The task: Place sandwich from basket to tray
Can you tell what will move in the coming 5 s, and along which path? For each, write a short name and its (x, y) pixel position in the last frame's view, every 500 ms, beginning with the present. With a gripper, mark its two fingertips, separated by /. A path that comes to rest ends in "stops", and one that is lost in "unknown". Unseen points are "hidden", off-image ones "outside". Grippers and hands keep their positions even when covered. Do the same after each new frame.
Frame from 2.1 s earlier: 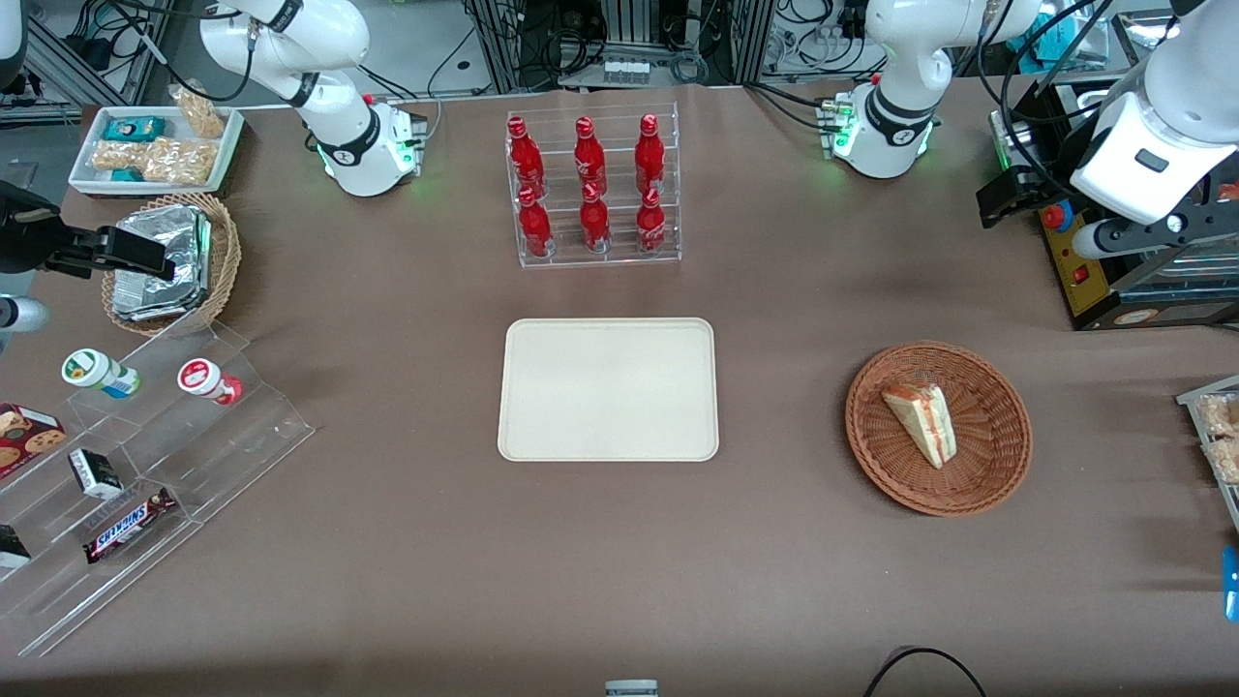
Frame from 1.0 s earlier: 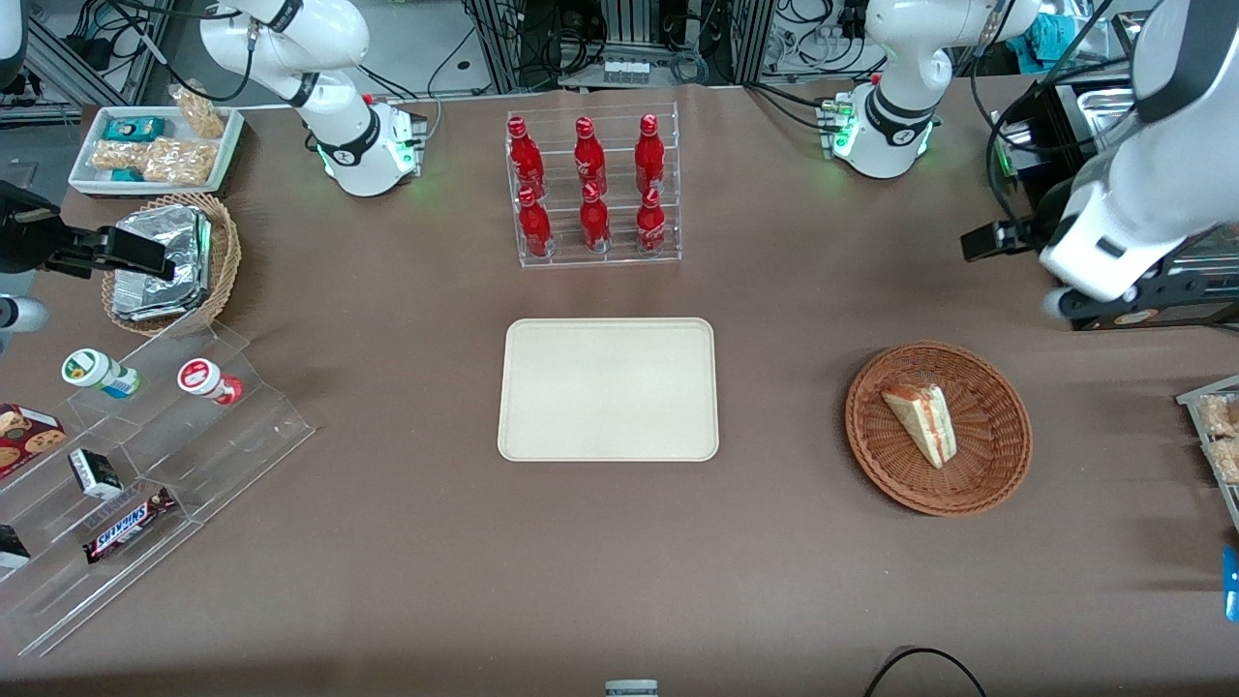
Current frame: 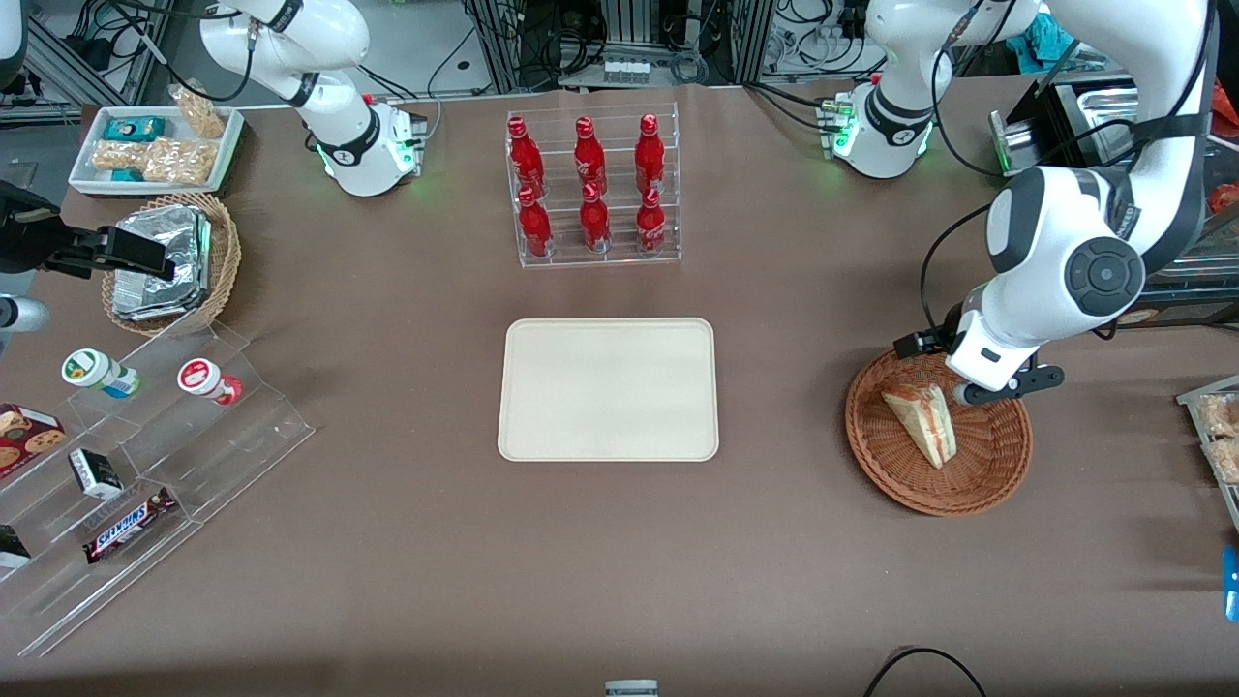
wrapped triangular sandwich: (923, 420) (923, 420) (923, 420) (923, 420) (923, 420) (923, 420) (923, 420) (915, 411) (836, 381) (719, 358) (667, 359)
gripper: (904, 352)/(960, 338) (898, 371)/(948, 348) (892, 385)/(939, 362) (891, 392)/(936, 368) (896, 399)/(940, 375) (900, 412)/(941, 387) (909, 408)/(928, 396) (916, 394)/(923, 390) (835, 360)/(845, 357) (706, 323)/(719, 323) (629, 329)/(644, 329)

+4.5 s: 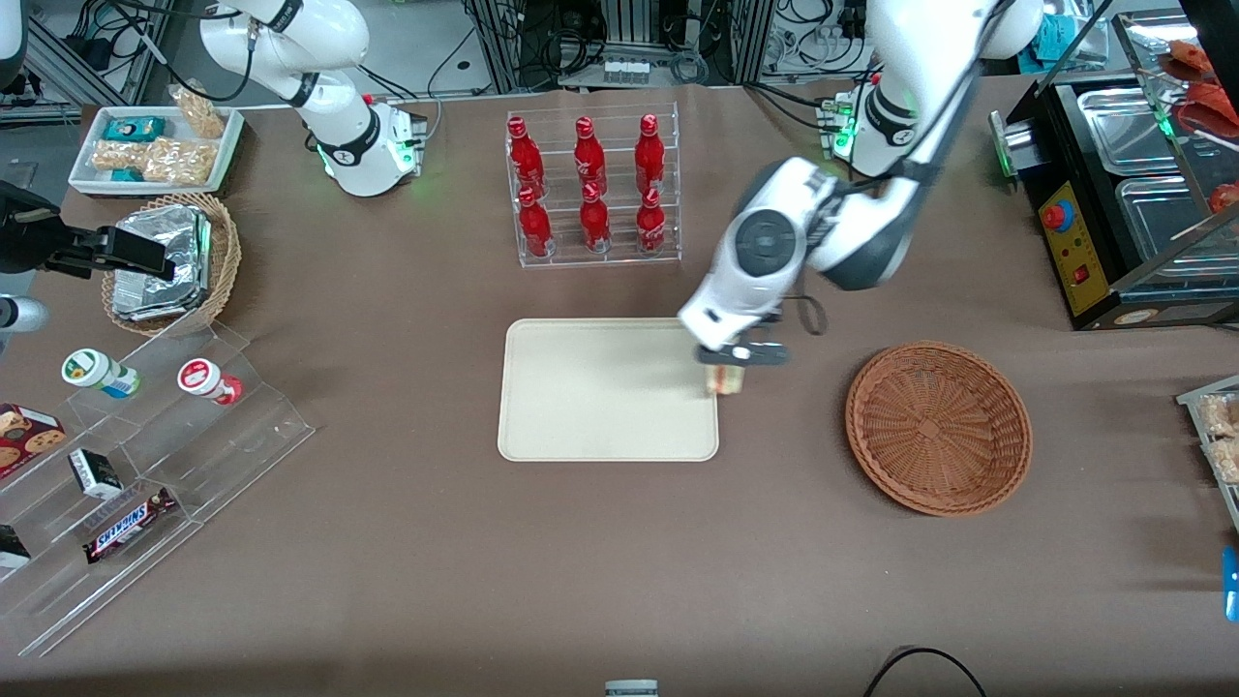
wrapped triangular sandwich: (724, 358) (672, 359) (620, 360) stops
gripper: (718, 325)/(731, 325) (632, 327)/(648, 328) (609, 340)/(631, 341) (590, 355)/(640, 354) (640, 355)/(696, 348) (772, 339)/(838, 333) (915, 310)/(989, 311) (965, 237)/(1048, 237) (942, 221)/(1025, 225) (951, 224)/(1031, 224) (961, 213)/(1042, 211)

